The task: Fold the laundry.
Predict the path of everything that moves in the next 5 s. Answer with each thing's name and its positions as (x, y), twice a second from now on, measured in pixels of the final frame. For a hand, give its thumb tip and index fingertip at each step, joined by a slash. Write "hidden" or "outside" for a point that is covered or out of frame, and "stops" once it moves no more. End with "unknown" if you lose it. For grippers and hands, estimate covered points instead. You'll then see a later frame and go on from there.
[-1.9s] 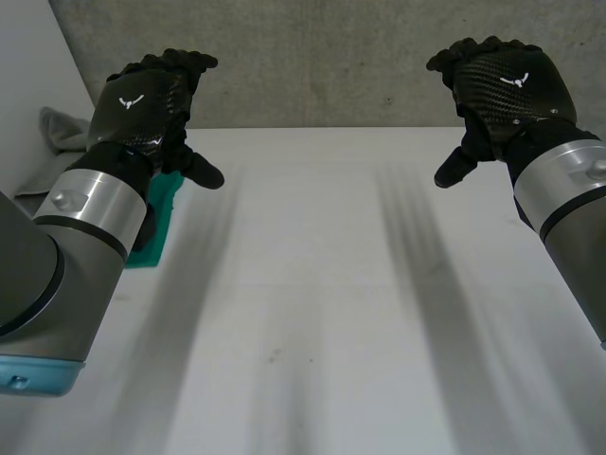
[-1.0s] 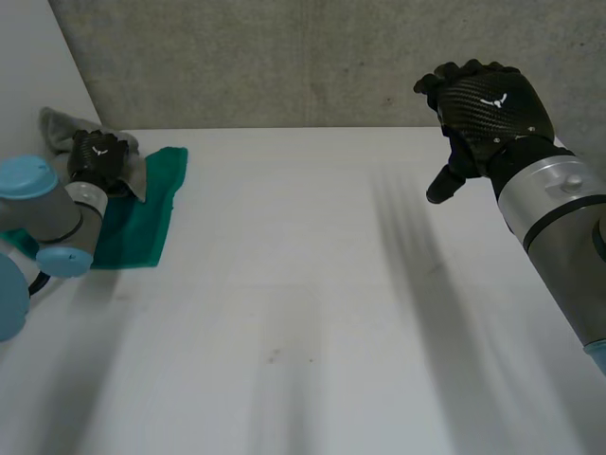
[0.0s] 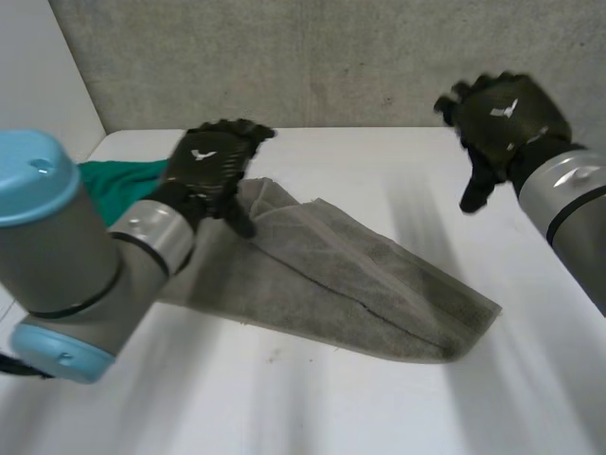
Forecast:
grey towel: (295, 267) (291, 264) (286, 260) (284, 260) (284, 261) (286, 263) (288, 265) stops
left robot hand: (250, 233)/(272, 134) (214, 258)/(235, 184) (179, 284)/(199, 234) (167, 298)/(188, 259) (169, 307)/(189, 263) (169, 309)/(188, 262) (174, 306)/(194, 260) (178, 303)/(200, 258) (178, 306)/(199, 263) (177, 309)/(197, 267) (179, 302)/(192, 268)
right robot hand: (467, 208)/(438, 107) (465, 245)/(439, 172) (463, 282)/(440, 237) (461, 300)/(439, 265) (460, 304)/(437, 269) (459, 309)/(437, 273) (463, 313)/(440, 279) (468, 318)/(443, 284) (467, 319)/(442, 285) stops

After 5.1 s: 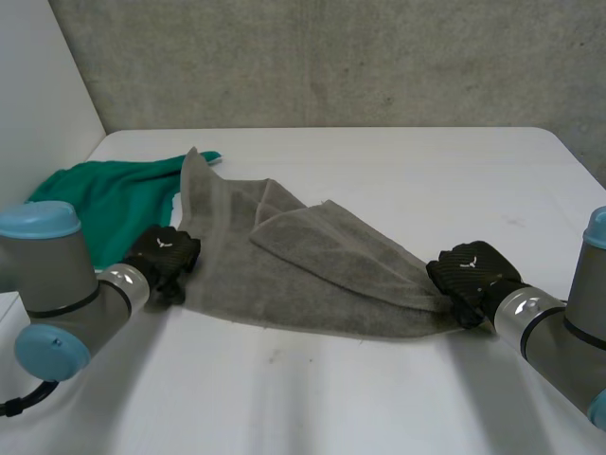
grey towel: (291, 266) (294, 256) (355, 261) (335, 110) (336, 102) (351, 189) (358, 241) (355, 240) (346, 230) (349, 245) (352, 261)
left robot hand: (179, 300)/(190, 267) (170, 275)/(183, 251) (142, 209)/(154, 185) (125, 61)/(142, 53) (137, 59)/(152, 52) (167, 154)/(175, 138) (186, 210)/(189, 190) (187, 210)/(190, 190) (178, 211)/(184, 191) (181, 226)/(193, 186) (185, 240)/(202, 182)
right robot hand: (466, 323)/(440, 287) (469, 314)/(446, 283) (535, 246)/(511, 214) (506, 94)/(511, 67) (498, 119)/(505, 84) (503, 262)/(494, 211) (481, 344)/(467, 282) (461, 321)/(452, 277) (486, 262)/(476, 242) (498, 255)/(486, 217) (511, 248)/(496, 192)

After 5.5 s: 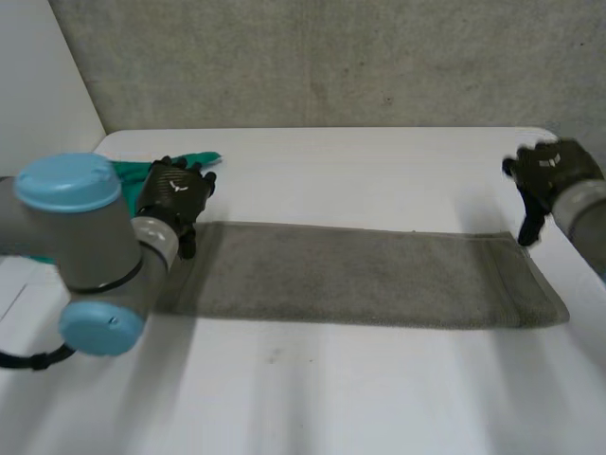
grey towel: (355, 276) (377, 280) (399, 285) (380, 288) (350, 291) (349, 297) (322, 297) (324, 303) (323, 304) (323, 304) (320, 295)
left robot hand: (188, 255)/(211, 177) (189, 262)/(212, 181) (190, 268)/(213, 184) (191, 271)/(214, 183) (251, 272)/(280, 184) (265, 286)/(296, 198) (230, 268)/(252, 174) (291, 286)/(315, 195) (281, 282)/(311, 190) (288, 269)/(335, 168) (289, 268)/(339, 166)
right robot hand: (524, 242)/(507, 168) (533, 226)/(516, 169) (542, 210)/(526, 170) (369, 257)/(343, 227) (395, 325)/(363, 257) (433, 337)/(407, 297) (306, 321)/(275, 275) (379, 299)/(358, 218) (397, 303)/(385, 223) (383, 350)/(373, 270) (369, 328)/(361, 264)

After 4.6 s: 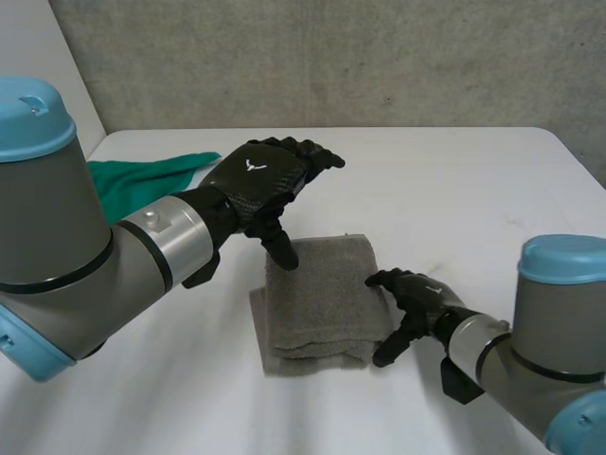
grey towel: (323, 304) (319, 292) (341, 260) (473, 191) (561, 192) (570, 197) stops
green towel: (104, 210) (104, 210) (104, 210) (104, 210) (104, 210) (104, 210) (104, 210) (105, 210) (116, 201) (134, 190) (143, 199)
left robot hand: (291, 265)/(341, 163) (289, 269)/(339, 167) (288, 272)/(338, 172) (290, 278)/(338, 180) (289, 280)/(336, 182) (243, 270)/(285, 179) (131, 254)/(163, 182) (90, 238)/(114, 178) (143, 194)/(159, 145) (163, 157)/(173, 122) (168, 188)/(182, 154)
right robot hand: (379, 361)/(368, 282) (367, 320)/(359, 260) (382, 263)/(378, 221) (512, 194)/(515, 163) (595, 197)/(603, 173) outside outside (408, 364)/(355, 279) (430, 370)/(380, 285) (449, 360)/(403, 274) (463, 351)/(420, 265)

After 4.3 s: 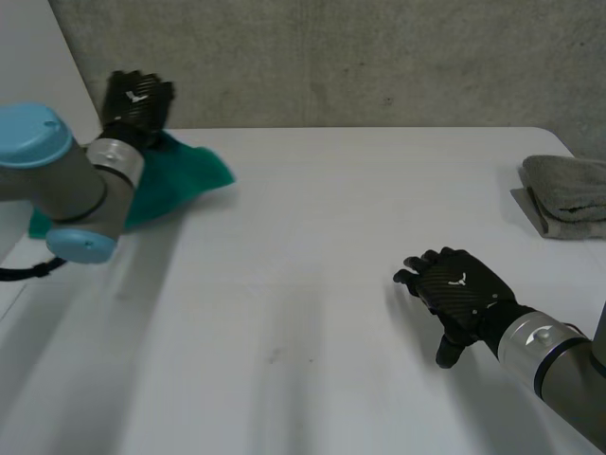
green towel: (131, 187) (140, 195) (149, 204) (159, 213) (167, 217) (240, 230) (343, 294) (360, 308) (352, 303) (343, 298) (337, 301)
left robot hand: (161, 144)/(169, 109) (166, 175)/(179, 141) (171, 207)/(188, 174) (184, 227)/(208, 184) (201, 231)/(226, 183) (286, 228)/(305, 191) (319, 244)/(356, 161) (222, 253)/(253, 186) (185, 219)/(206, 173) (168, 176)/(180, 147) (168, 187)/(178, 160)
right robot hand: (443, 363)/(397, 278) (457, 355)/(414, 269) (472, 346)/(430, 260) (480, 341)/(441, 255) (480, 342)/(441, 256) (505, 319)/(471, 233) (521, 305)/(489, 219) (485, 388)/(440, 297) (485, 350)/(443, 278) (497, 278)/(462, 230) (455, 403)/(415, 326)

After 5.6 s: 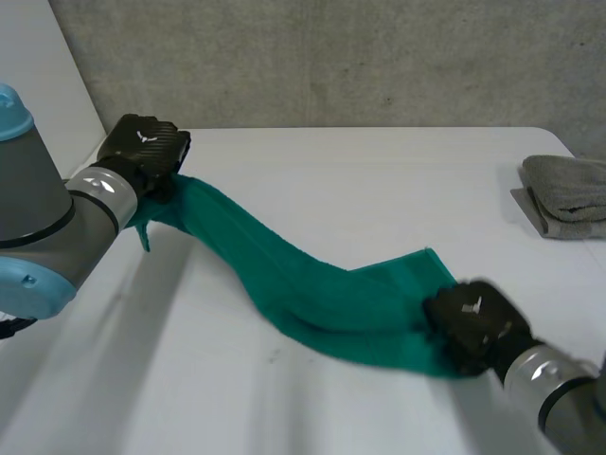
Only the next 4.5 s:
green towel: (327, 292) (327, 312) (328, 311) (303, 294) (346, 261) (326, 142) (331, 248) (330, 258) (328, 256) (326, 255)
left robot hand: (168, 194)/(179, 167) (150, 235)/(158, 207) (163, 230)/(171, 203) (162, 229)/(170, 203) (190, 184)/(198, 158) (179, 130)/(188, 106) (191, 249)/(201, 203) (177, 273)/(190, 209) (169, 265)/(179, 219) (160, 258)/(168, 230)
right robot hand: (460, 366)/(431, 322) (496, 292)/(462, 250) (419, 401)/(382, 321) (431, 334)/(407, 294) (476, 228)/(454, 195) (474, 148)/(446, 112) (454, 264)/(424, 216) (453, 288)/(430, 222) (451, 280)/(432, 228) (448, 272)/(434, 234)

